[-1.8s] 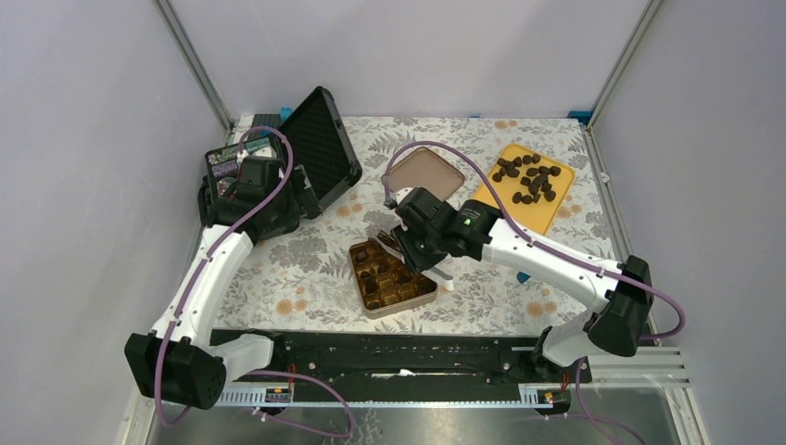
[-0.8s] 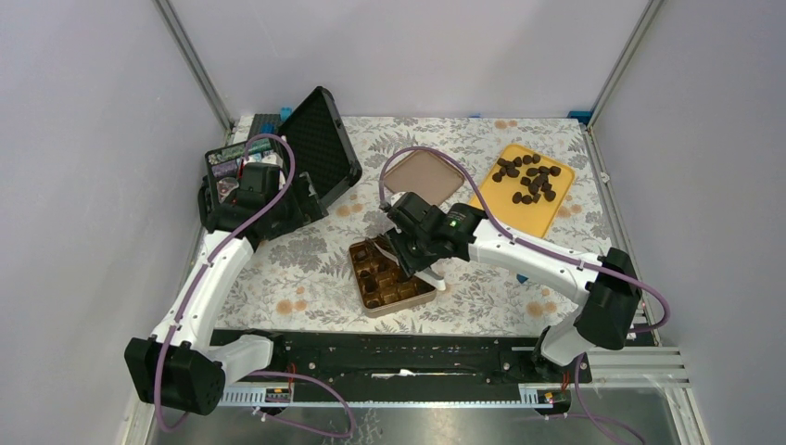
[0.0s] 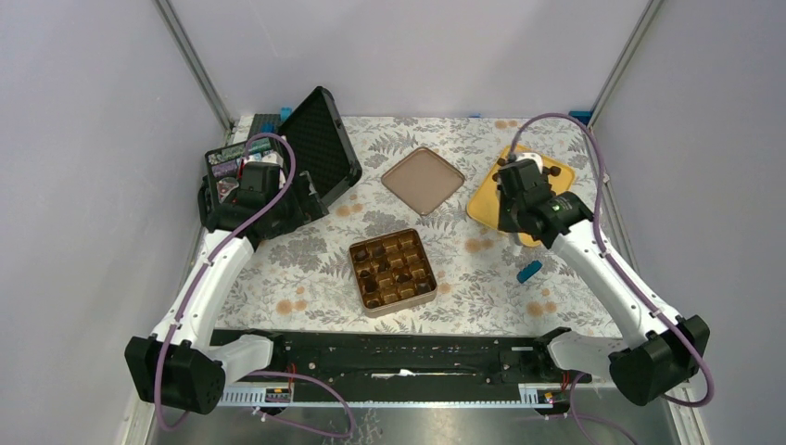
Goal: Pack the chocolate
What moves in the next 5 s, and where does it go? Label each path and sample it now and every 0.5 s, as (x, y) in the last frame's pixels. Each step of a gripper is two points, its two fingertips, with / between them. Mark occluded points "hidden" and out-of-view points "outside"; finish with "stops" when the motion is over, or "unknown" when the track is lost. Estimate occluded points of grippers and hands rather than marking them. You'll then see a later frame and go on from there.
metal tongs: (511, 215) (520, 208) (522, 207) (518, 207) (510, 209) (473, 226) (446, 239) (444, 246) (443, 250) (462, 226) (538, 204)
dark chocolate piece: hidden hidden hidden hidden hidden hidden (415, 217) (413, 227) (411, 236) (408, 242) (408, 242)
robot's right gripper: (504, 220)/(510, 221) (524, 216)/(530, 217) (514, 219)/(526, 222) (510, 217)/(522, 220) (516, 216)/(524, 217) (480, 196)/(489, 196) (443, 248)/(451, 245) (438, 259)/(445, 255) (435, 259)/(448, 252) (457, 229)/(465, 226) (534, 214)/(542, 216)

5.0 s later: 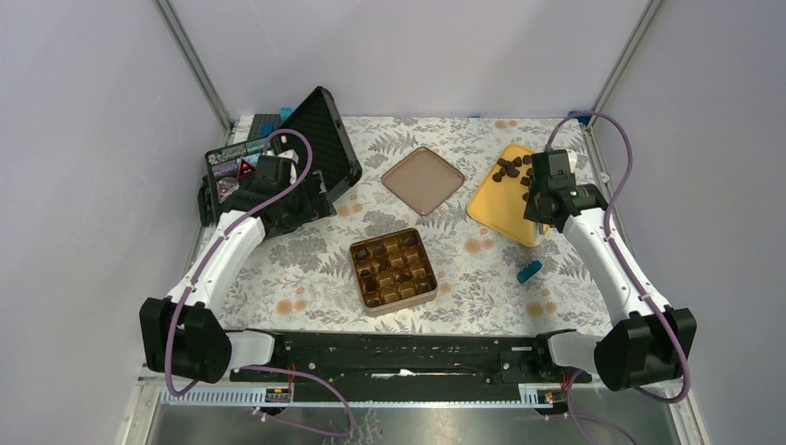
metal tongs: (538, 204) (540, 203) (538, 206) (536, 207) (517, 208) (449, 243) (438, 253) (434, 254) (459, 241) (516, 213) (525, 213)
robot's right gripper: (533, 214)/(541, 215) (533, 216)/(546, 220) (530, 215)/(543, 219) (533, 219)/(543, 222) (495, 208)/(505, 209) (440, 253)/(448, 250) (434, 263)/(442, 260) (427, 262)/(437, 258) (443, 252)/(445, 251) (520, 221)/(525, 222) (522, 221)/(534, 225)

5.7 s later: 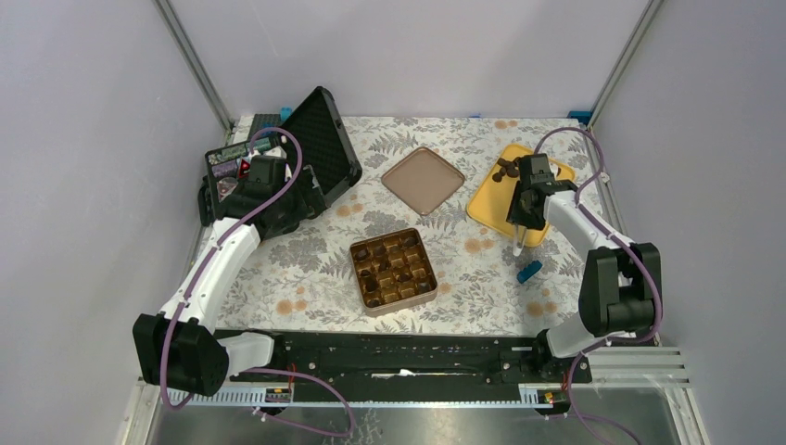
metal tongs: (522, 215) (523, 214) (524, 215) (511, 225) (482, 251) (464, 278) (462, 280) (464, 276) (471, 264) (471, 266) (463, 276)
robot's right gripper: (515, 222)/(529, 226) (518, 222)/(529, 224) (524, 215)/(536, 218) (513, 222)/(524, 224) (472, 258)/(482, 256) (460, 288)/(470, 285) (455, 289)/(465, 287) (457, 286)/(461, 285) (473, 257)/(478, 255) (465, 269)/(482, 265) (452, 245)/(480, 240)

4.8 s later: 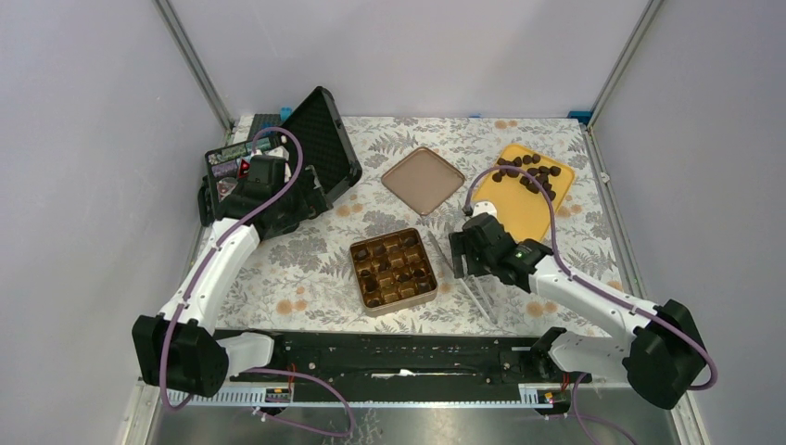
rose-gold tin lid: (422, 179) (422, 179) (422, 179) (423, 176) (422, 164) (425, 162) (424, 178) (413, 225) (406, 227) (386, 207) (349, 162)
robot's left gripper: (298, 218)/(331, 205) (298, 214)/(331, 202) (296, 218)/(329, 206) (295, 224)/(328, 212) (297, 229)/(330, 217) (305, 231)/(336, 219) (331, 215)/(355, 201) (354, 223)/(371, 208) (380, 226)/(383, 222) (372, 210)/(375, 209) (325, 174)/(331, 174)
robot's right gripper: (456, 265)/(484, 259) (448, 191)/(472, 191) (446, 176)/(467, 175) (452, 168)/(460, 168) (454, 167)/(454, 167) (458, 160)/(458, 160) (463, 188)/(463, 188) (454, 239)/(454, 239) (446, 240)/(446, 240) (435, 232)/(459, 234) (487, 193)/(522, 198)

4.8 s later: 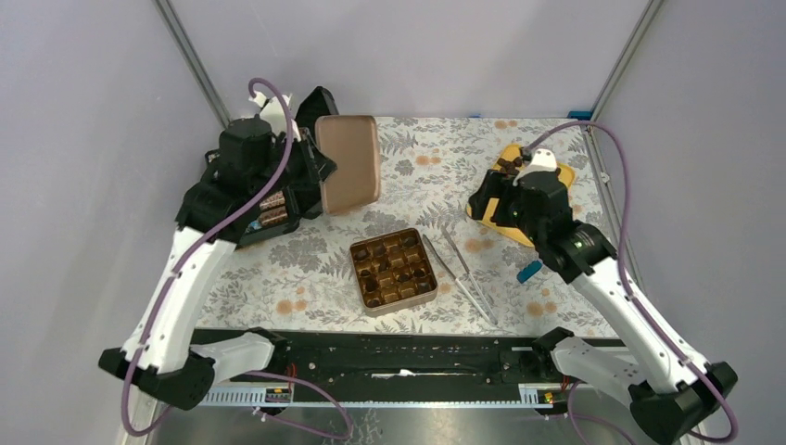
rose-gold tin lid: (349, 162) hidden (346, 209) (346, 213) (361, 232) (375, 247) (378, 253) (381, 256) (383, 258) stops
robot's left gripper: (331, 164)/(336, 164) (350, 195)/(355, 197) (342, 212)/(348, 214) (342, 228)/(347, 229) (362, 243)/(366, 245) (376, 257)/(379, 259) (381, 263)/(384, 265) (391, 271)/(393, 273) (395, 276)/(397, 278) (396, 276)/(402, 286) (397, 269)/(413, 292)
robot's right gripper: (471, 198)/(504, 202) (490, 195)/(525, 201) (489, 195)/(525, 200) (487, 195)/(522, 201) (484, 199)/(519, 205) (483, 203)/(518, 208) stops

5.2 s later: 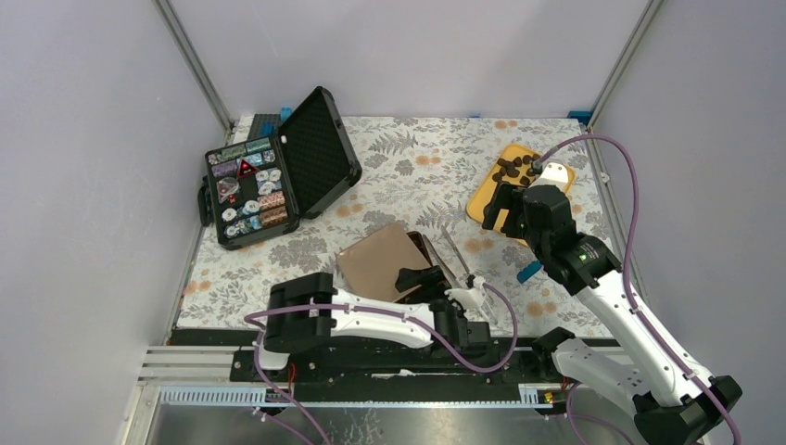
square tin with compartments: (395, 274) (406, 290) (410, 297) (411, 299) (411, 299) (411, 299) (411, 299) (411, 299) (411, 298) (408, 296) (407, 288)
rose-gold tin lid: (384, 263) (400, 283) (405, 291) (407, 293) (407, 293) (407, 293) (407, 293) (407, 293) (408, 293) (406, 289) (405, 282)
robot's left gripper: (403, 270)/(421, 296) (422, 286)/(444, 318) (430, 296)/(451, 331) (438, 304)/(459, 342) (388, 244)/(423, 256) (338, 266)/(371, 253) (352, 276)/(382, 263) (360, 280)/(389, 267) (367, 281)/(395, 270) stops
robot's right gripper: (486, 208)/(521, 214) (483, 210)/(518, 215) (482, 209)/(518, 214) (483, 209)/(519, 213) (470, 217)/(505, 220) (455, 264)/(475, 268) (450, 272)/(462, 274) (448, 272)/(456, 273) (449, 272)/(449, 272) (442, 264)/(442, 264) (434, 249)/(437, 250)

